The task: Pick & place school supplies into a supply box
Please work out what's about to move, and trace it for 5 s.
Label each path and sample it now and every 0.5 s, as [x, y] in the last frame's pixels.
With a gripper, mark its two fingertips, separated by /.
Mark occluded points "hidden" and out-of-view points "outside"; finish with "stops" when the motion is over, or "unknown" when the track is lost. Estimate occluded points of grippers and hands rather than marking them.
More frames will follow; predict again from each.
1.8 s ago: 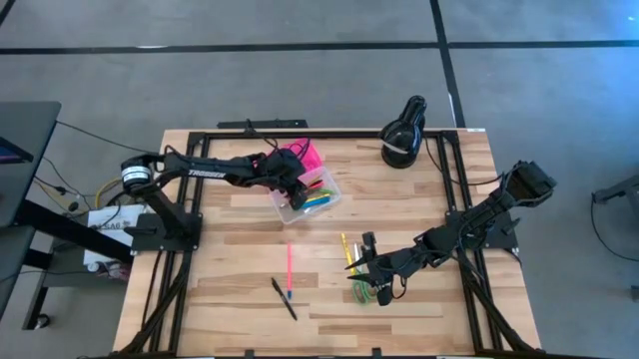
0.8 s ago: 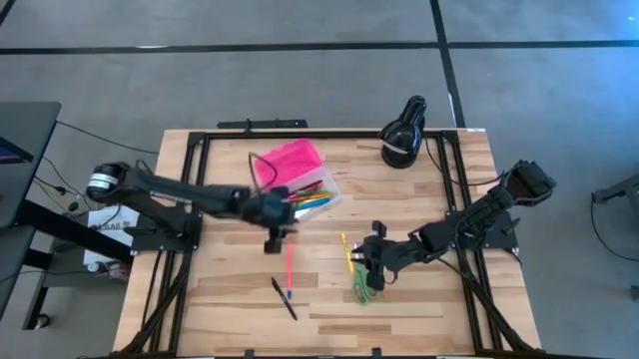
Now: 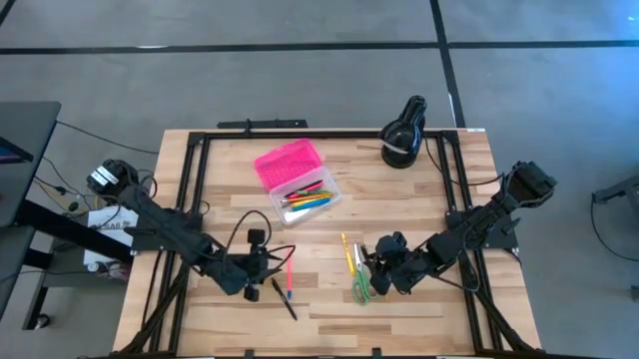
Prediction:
robot's right gripper: [364, 263]/[367, 258] [364, 270]/[366, 265] [366, 268]/[369, 265] [368, 268]/[370, 264] [369, 268]/[371, 265] [369, 269]/[372, 266] [376, 266]/[378, 263] [377, 266]/[379, 263] [383, 259]/[386, 255] [377, 265]/[383, 256] [376, 266]/[381, 259]

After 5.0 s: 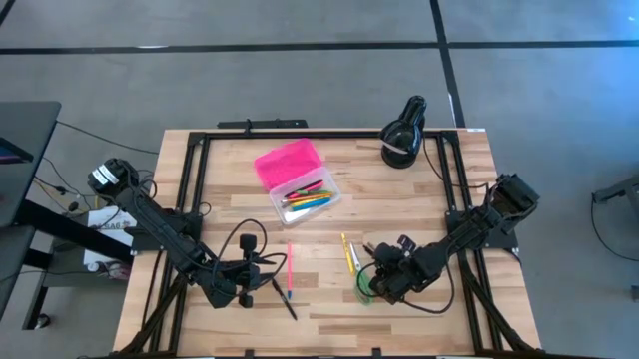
thin dark pen: [377, 258] [377, 258] [373, 261] [371, 261] [370, 263] [355, 257] [326, 221] [314, 194] [314, 201] [315, 206] [315, 207]
robot's left gripper: [277, 264]/[276, 273] [277, 265]/[276, 274] [277, 265]/[276, 274] [276, 265]/[276, 274] [276, 265]/[276, 274] [276, 267]/[275, 275] [276, 267]/[275, 275] [275, 265]/[274, 274] [275, 265]/[274, 273] [275, 265]/[274, 274] [273, 281]/[270, 289]
robot's right gripper: [376, 266]/[381, 259] [377, 268]/[381, 261] [375, 266]/[377, 262] [377, 264]/[377, 263] [376, 264]/[376, 263] [362, 261]/[362, 259] [325, 218]/[325, 216] [312, 192]/[312, 190] [310, 191]/[311, 188] [309, 198]/[310, 189] [317, 223]/[316, 215]

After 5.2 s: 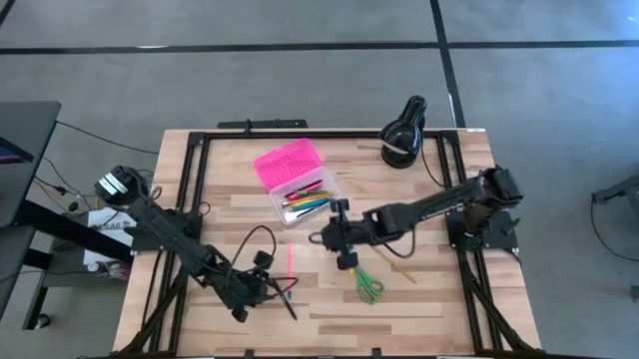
black pen: [285, 298] [285, 298] [286, 297] [286, 295] [285, 296] [284, 297] [284, 285] [297, 238] [307, 199] stops
robot's left gripper: [278, 289]/[275, 297] [285, 291]/[281, 298] [284, 292]/[282, 296] [279, 293]/[277, 298] [276, 295]/[274, 298] [277, 295]/[276, 297] [287, 285]/[286, 287] [303, 226]/[303, 228] [298, 191]/[299, 193] [299, 185]/[300, 191] [305, 216]/[305, 225]
robot's right gripper: [325, 238]/[324, 230] [344, 267]/[343, 259] [365, 283]/[366, 275] [369, 279]/[370, 270] [367, 275]/[368, 267] [367, 275]/[368, 267] [367, 275]/[368, 267] [367, 275]/[368, 267] [367, 276]/[368, 267] [366, 276]/[368, 268] [376, 275]/[379, 267]

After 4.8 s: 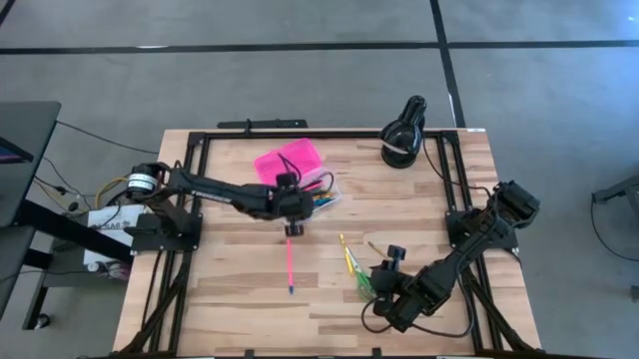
wooden pencil: [391, 262] [391, 262] [391, 262] hidden hidden hidden hidden [385, 259] [376, 253] [352, 225] [330, 200]
robot's left gripper: [303, 197]/[304, 206] [303, 253]/[301, 262] [284, 271]/[283, 280] [278, 269]/[277, 277] [278, 269]/[277, 277] [277, 270]/[277, 279] [277, 271]/[277, 279] [277, 271]/[277, 279] [277, 271]/[276, 279] [277, 271]/[276, 279] [271, 266]/[271, 274]
robot's right gripper: [368, 277]/[370, 269] [385, 273]/[389, 265] [387, 264]/[391, 257] [388, 258]/[392, 252] [391, 261]/[396, 256] [395, 264]/[397, 262] [394, 264]/[394, 264] [391, 260]/[391, 260] [380, 254]/[380, 254] [348, 223]/[348, 223] [323, 195]/[323, 195]

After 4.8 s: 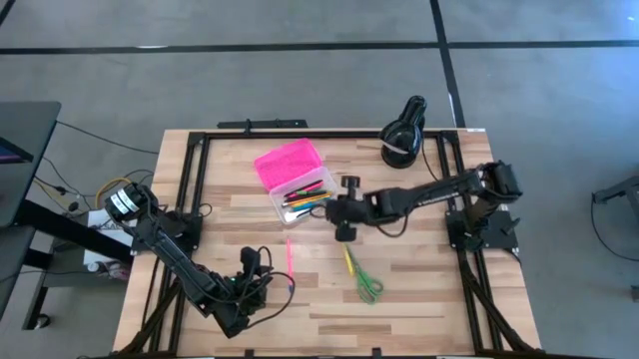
wooden pencil: [333, 202] [325, 195] [317, 188] [311, 184] [308, 186] stops
robot's left gripper: [273, 268]/[273, 277] [268, 263]/[267, 271] [266, 263]/[266, 272] [266, 263]/[266, 272] [270, 264]/[270, 272] [286, 267]/[281, 275] [292, 261]/[286, 268] [295, 262]/[288, 268] [297, 261]/[291, 267] [291, 262]/[286, 269] [285, 263]/[281, 269]
robot's right gripper: [333, 204]/[333, 204] [314, 188]/[314, 188] [310, 187]/[310, 187] [311, 188]/[311, 185] [313, 200]/[313, 193] [335, 238]/[334, 231] [355, 275]/[354, 268] [366, 296]/[365, 288] stops

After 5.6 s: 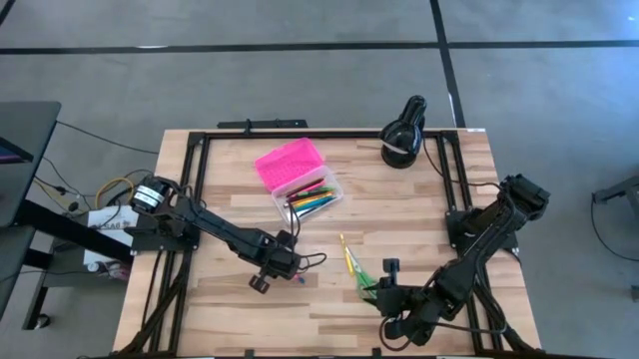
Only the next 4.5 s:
pink pencil with blue eraser: [284, 264] [282, 264] [282, 264] [289, 253] [298, 221] [305, 183] stops
robot's left gripper: [277, 267]/[275, 269] [274, 262]/[272, 266] [275, 261]/[273, 264] [283, 262]/[283, 263] [303, 224]/[303, 224] [305, 181]/[305, 181] [304, 178]/[304, 179] [303, 177]/[306, 184] [307, 220]/[306, 229] [296, 249]/[294, 258]
robot's right gripper: [364, 298]/[364, 290] [364, 297]/[364, 289] [364, 297]/[364, 289] [365, 296]/[365, 288] [366, 295]/[366, 287] [367, 296]/[366, 288] [367, 296]/[366, 288] [366, 296]/[366, 288] [358, 285]/[359, 277] [356, 280]/[357, 273]

